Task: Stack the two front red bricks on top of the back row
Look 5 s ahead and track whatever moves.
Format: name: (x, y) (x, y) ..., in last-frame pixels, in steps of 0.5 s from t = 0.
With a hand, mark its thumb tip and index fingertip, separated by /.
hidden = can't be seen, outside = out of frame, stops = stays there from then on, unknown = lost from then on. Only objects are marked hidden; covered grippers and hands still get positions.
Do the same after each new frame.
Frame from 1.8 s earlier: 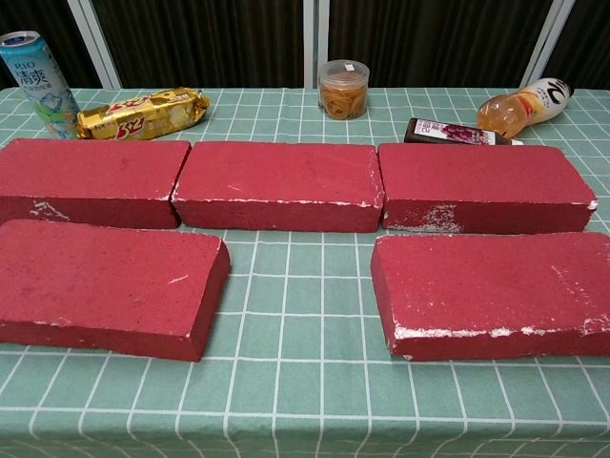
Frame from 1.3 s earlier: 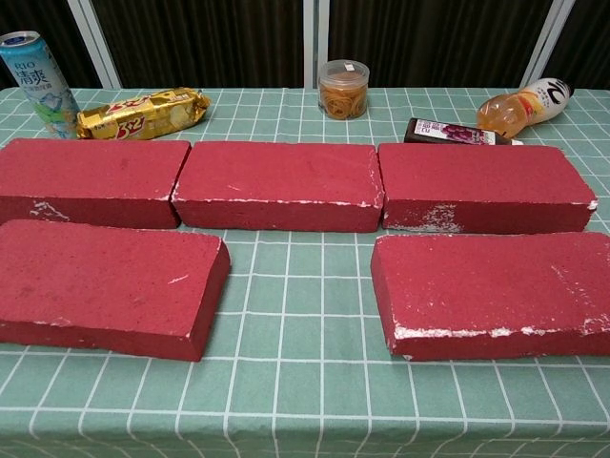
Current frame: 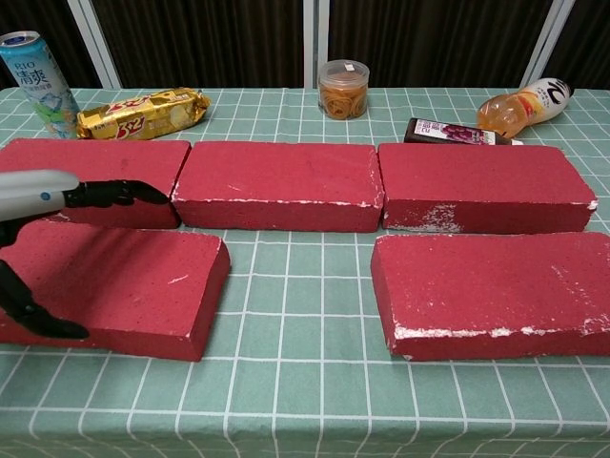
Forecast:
red brick: (97, 288) (97, 288) (98, 287) (99, 287) (94, 281) (78, 222) (122, 153) (156, 150) (163, 154) stops
left robot hand: (87, 334)/(167, 200) (102, 343)/(183, 219) (109, 343)/(186, 224) (111, 343)/(185, 224) (103, 336)/(177, 214) (80, 278)/(159, 151) (142, 195)/(200, 96) (188, 185)/(234, 101) (196, 187)/(239, 107) stops

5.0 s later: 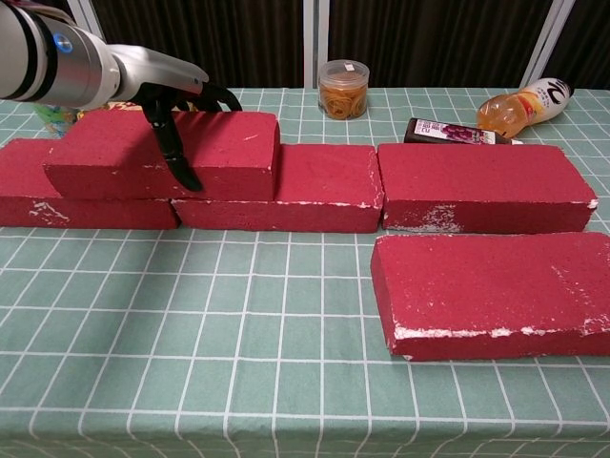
left robot hand: (200, 189)/(241, 111) (196, 187)/(238, 109) (192, 179)/(236, 100) (96, 139)/(149, 42) outside outside outside outside outside outside outside
right robot hand: outside outside outside outside outside outside (605, 338)/(499, 209) (575, 349)/(470, 225) (548, 348)/(450, 227) (540, 354)/(445, 229) (538, 351)/(445, 228)

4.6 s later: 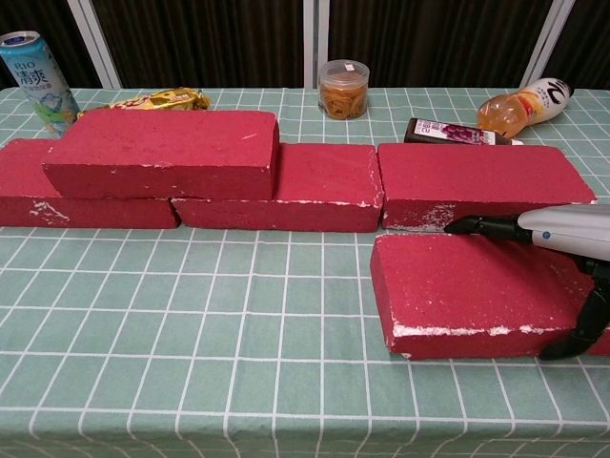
red brick with chipped white edge: (506, 294) (506, 293) (505, 267) (509, 157) (483, 123) (444, 136) (417, 145) (401, 149) (396, 151) (390, 152) (387, 153)
right robot hand: (540, 356)/(445, 229) (538, 350)/(445, 228) (539, 327)/(449, 194) (536, 209)/(461, 90) (502, 165)/(433, 63) (458, 173)/(391, 82) (428, 179)/(365, 93) (411, 182)/(353, 100) (405, 184)/(349, 104) (399, 185)/(345, 105) (396, 186)/(343, 106)

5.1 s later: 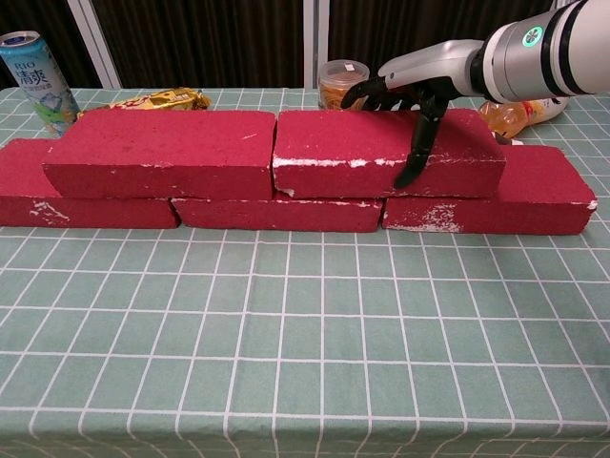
right robot hand: (396, 186)/(342, 106) (394, 187)/(340, 108) (390, 189)/(336, 108) (388, 182)/(334, 97) (398, 165)/(339, 72) (523, 110)/(479, 10) (516, 141)/(481, 51) (499, 161)/(470, 77) (494, 160)/(457, 76) (493, 158)/(459, 73) outside

